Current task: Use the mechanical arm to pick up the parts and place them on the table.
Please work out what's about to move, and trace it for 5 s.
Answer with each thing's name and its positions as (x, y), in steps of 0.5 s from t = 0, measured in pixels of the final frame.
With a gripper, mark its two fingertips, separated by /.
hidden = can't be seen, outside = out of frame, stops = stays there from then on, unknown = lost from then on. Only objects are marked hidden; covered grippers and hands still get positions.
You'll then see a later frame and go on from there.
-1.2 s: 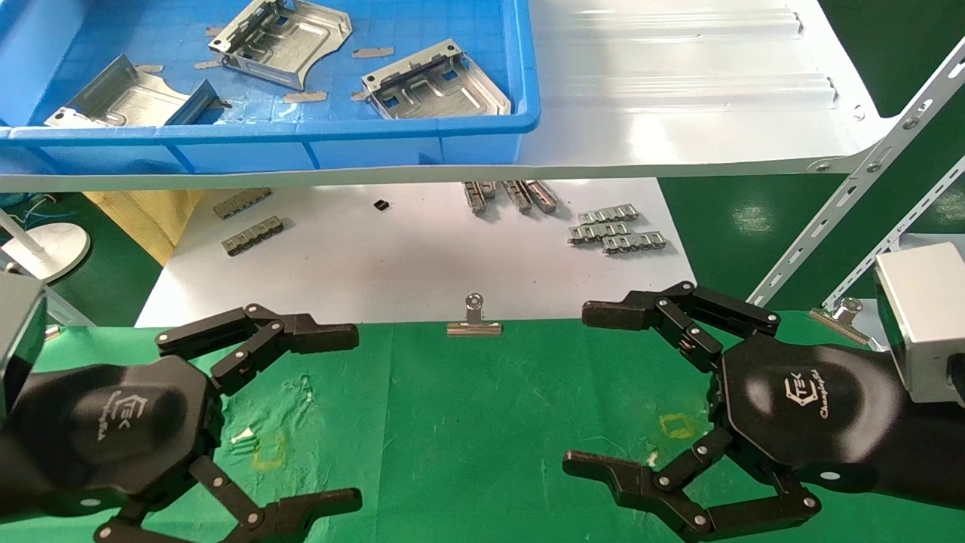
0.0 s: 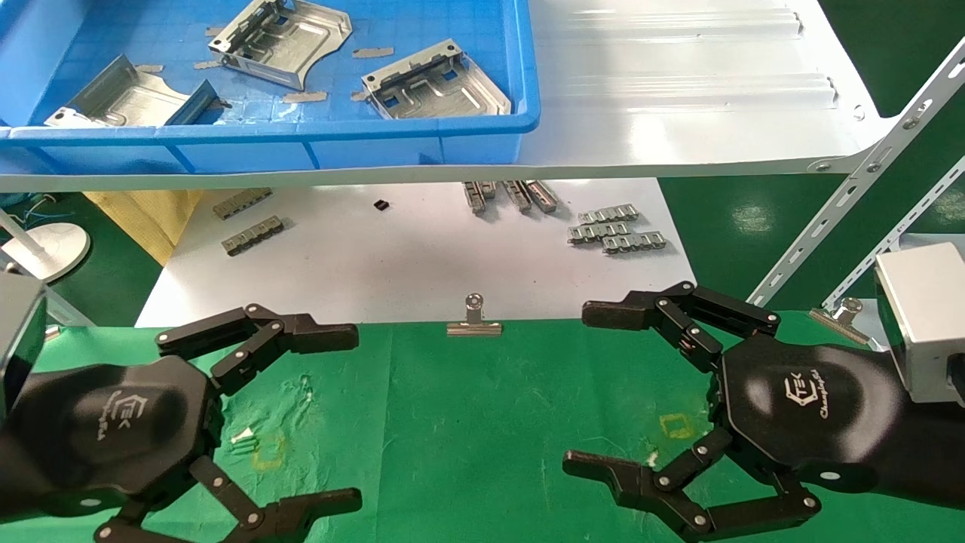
stamped metal bracket: (282, 41) (282, 41) (282, 41) (282, 41) (282, 41) (282, 41) (282, 41) (283, 41) (285, 42) (288, 44) (336, 41)
robot's left gripper: (353, 477)/(350, 346) (353, 477)/(350, 346) (353, 477)/(350, 346) (353, 477)/(350, 346) (353, 445)/(347, 320) (339, 88)/(296, 17) (298, 8)/outside (279, 26)/outside (270, 25)/(230, 3) (264, 13)/(247, 3) outside
robot's right gripper: (573, 461)/(583, 310) (570, 456)/(579, 313) (557, 431)/(566, 328) (548, 395)/(552, 355) (548, 379)/(549, 369) (548, 378)/(549, 370) (548, 378)/(549, 370) (548, 382)/(549, 366) (550, 405)/(555, 346) (562, 443)/(572, 320) (571, 459)/(582, 311)

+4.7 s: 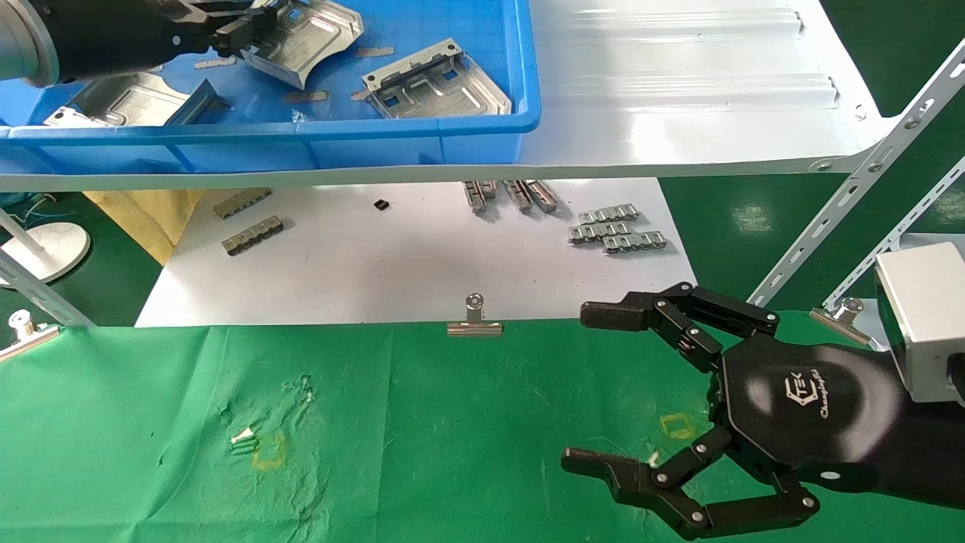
stamped metal bracket: (300, 39) (360, 42) (337, 180) (290, 375) (264, 482) (265, 460) (274, 457) stops
robot's left gripper: (270, 1)/outside outside (301, 100)/(298, 84) (277, 393)/(278, 379) (271, 426)/(273, 414) (275, 414)/(276, 403) (288, 397)/(287, 372) (288, 404)/(281, 352) (311, 408)/(300, 336) (333, 408)/(321, 325) (346, 422)/(337, 323)

